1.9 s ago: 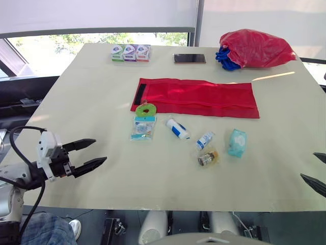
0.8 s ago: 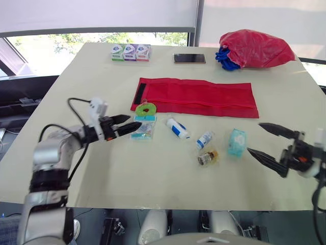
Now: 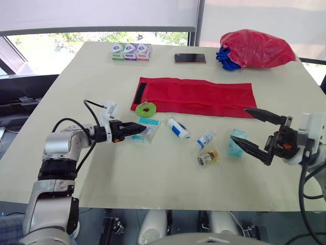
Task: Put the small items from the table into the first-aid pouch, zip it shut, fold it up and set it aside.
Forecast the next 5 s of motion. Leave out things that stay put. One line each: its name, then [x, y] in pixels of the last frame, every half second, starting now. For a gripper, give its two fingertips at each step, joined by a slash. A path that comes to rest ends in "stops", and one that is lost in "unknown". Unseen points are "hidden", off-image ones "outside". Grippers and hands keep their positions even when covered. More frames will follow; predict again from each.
clear packet with teal header: [145, 130] [146, 131] [146, 131] [158, 119] [170, 107] [181, 95] [187, 94] [191, 93] [200, 93] [209, 93] [213, 94]
left gripper: [146, 127]/[147, 128] [143, 125]/[143, 126] [142, 124]/[143, 125] [153, 113]/[154, 114] [165, 103]/[165, 104] [176, 93]/[176, 94] [181, 91]/[182, 92] [185, 90]/[186, 92] [167, 93]/[175, 97] [150, 95]/[164, 101] [146, 95]/[160, 102]
right gripper: [244, 109]/[230, 136] [242, 108]/[229, 135] [240, 110]/[227, 136] [232, 107]/[218, 128] [223, 104]/[208, 121] [214, 101]/[198, 113] [199, 99]/[192, 104] [193, 99]/[192, 100] [202, 98]/[201, 100] [210, 98]/[209, 100] [214, 99]/[213, 100]

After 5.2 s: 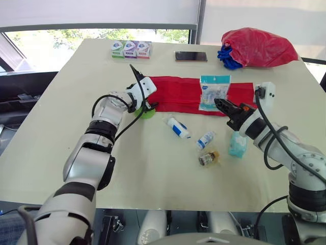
red first-aid pouch: [196, 98] [198, 97] [197, 96] [206, 99] [213, 102] [214, 102] [215, 103] [215, 102] [216, 102] stops
clear packet with teal header: [214, 93] [216, 93] [216, 93] [204, 105] [193, 115] [183, 116] [179, 120] [179, 123] [184, 123] [188, 121] [186, 113]
white and blue bandage roll: [178, 129] [178, 129] [178, 129] [179, 130] [180, 131] [181, 132] [180, 134] [180, 135] [179, 135] [178, 136] [177, 137]
left gripper: [146, 95]/[158, 103] [147, 96]/[158, 102] [152, 98]/[154, 100] [164, 101]/[166, 103] [174, 104]/[176, 106] [176, 106]/[177, 107] [176, 105]/[177, 107] [177, 106]/[178, 108] [179, 109]/[180, 110] [181, 111]/[182, 112] [183, 111]/[184, 113]
right gripper: [215, 99]/[214, 100] [216, 99]/[216, 100] [216, 98]/[216, 100] [206, 110]/[205, 111] [195, 119]/[194, 121] [184, 119]/[183, 121] [180, 124]/[179, 126] [181, 126]/[180, 129] [186, 127]/[185, 129] [190, 126]/[189, 127] [189, 118]/[188, 120]

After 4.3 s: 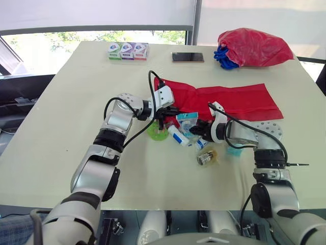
red first-aid pouch: [217, 103] [218, 103] [220, 103] [221, 104] [224, 108] [224, 109] [223, 109] [221, 110] [220, 111] [204, 112] [196, 112]
clear packet with teal header: [188, 125] [187, 116] [185, 108] [184, 106] [182, 110] [182, 112] [180, 111] [178, 111] [175, 110] [161, 111] [153, 110]
white and blue bandage roll: [178, 135] [178, 136] [177, 137] [177, 140] [179, 144] [179, 145] [180, 146] [181, 147] stops
left gripper: [180, 111]/[181, 112] [182, 111]/[183, 113] [184, 112]/[185, 113] [185, 112]/[186, 114] [185, 114]/[185, 115] [184, 115]/[185, 116] [182, 115]/[183, 117] [180, 116]/[181, 117] [178, 116]/[179, 118] [162, 117]/[163, 119] [153, 115]/[155, 120]
right gripper: [191, 129]/[190, 130] [189, 121]/[188, 123] [188, 113]/[187, 115] [186, 111]/[185, 113] [183, 117]/[182, 119] [187, 124]/[186, 126] [190, 122]/[189, 124] [192, 118]/[191, 120] [194, 114]/[193, 116] [229, 126]/[226, 130] [249, 131]/[244, 142]

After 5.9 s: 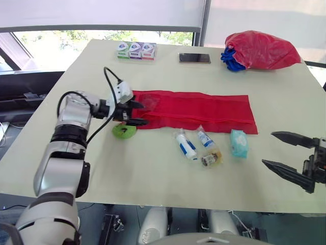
white and blue bandage roll: [186, 146] [186, 146] [186, 146] [186, 146] [186, 146] [186, 146] [186, 146] [186, 146] [183, 145] [178, 140] [180, 140]
left gripper: [145, 106]/[149, 122] [176, 102]/[183, 119] [180, 108]/[186, 119] [182, 112]/[184, 114] [183, 114]/[184, 115] stops
right gripper: [270, 133]/[261, 160] [270, 119]/[253, 140] [269, 112]/[249, 131] [266, 118]/[249, 141] [258, 129]/[248, 160] [236, 136]/[225, 162] [215, 143]/[203, 164] [196, 149]/[185, 165] [191, 153]/[186, 159] [187, 148]/[185, 151] [189, 148]/[185, 154]

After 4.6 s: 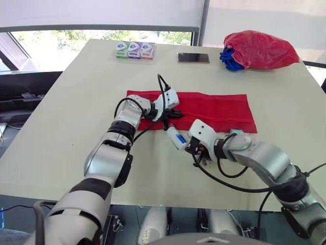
white and blue bandage roll: [177, 139] [180, 141] [180, 141] [178, 139] [187, 131] [189, 125] [188, 121] [188, 118] [189, 115] stops
left gripper: [183, 115]/[184, 116] [182, 115]/[183, 117] [182, 116]/[183, 117] [182, 116]/[183, 117] [182, 115]/[183, 117] [185, 115]/[186, 117] [189, 115]/[190, 116] [190, 115]/[191, 116] [190, 114]/[191, 116] [191, 115]/[192, 117] [192, 117]/[193, 118]
right gripper: [187, 147]/[184, 150] [189, 148]/[186, 156] [188, 146]/[179, 159] [183, 144]/[179, 150] [193, 135]/[189, 139] [193, 129]/[190, 132] [190, 123]/[187, 126] [188, 120]/[186, 123] [188, 117]/[186, 120] [193, 116]/[187, 120] [199, 116]/[188, 121]

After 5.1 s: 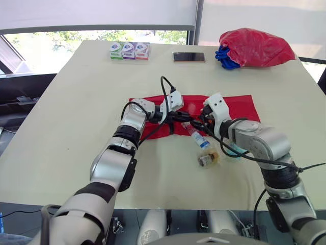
red first-aid pouch: [194, 115] [196, 116] [196, 116] [198, 114] [200, 114] [199, 113] [199, 113] [200, 113] [200, 113] [201, 113] [203, 113]
white and blue bandage roll: [190, 114] [191, 114] [193, 109] [195, 109] [197, 108] [196, 108] [196, 108] [197, 108] stops
small white bottle with blue label: [200, 139] [200, 140] [199, 140] [201, 141] [203, 141] [202, 141] [201, 141] [201, 141] [203, 133] [207, 125] [208, 116]
left gripper: [192, 117]/[193, 119] [192, 117]/[193, 118] [193, 115]/[194, 116] [195, 111]/[196, 113] [197, 109]/[198, 111] [196, 110]/[197, 111] [196, 111]/[197, 112] [196, 112]/[197, 113] [197, 112]/[198, 113] [199, 113]/[200, 114] [201, 113]/[202, 114]
right gripper: [199, 117]/[190, 122] [187, 122]/[185, 125] [189, 118]/[187, 120] [202, 122]/[200, 124] [237, 127]/[231, 138] [264, 131]/[250, 154] [235, 132]/[224, 152] [213, 138]/[206, 149] [208, 134]/[203, 139] [210, 127]/[207, 130] [206, 116]/[204, 119]

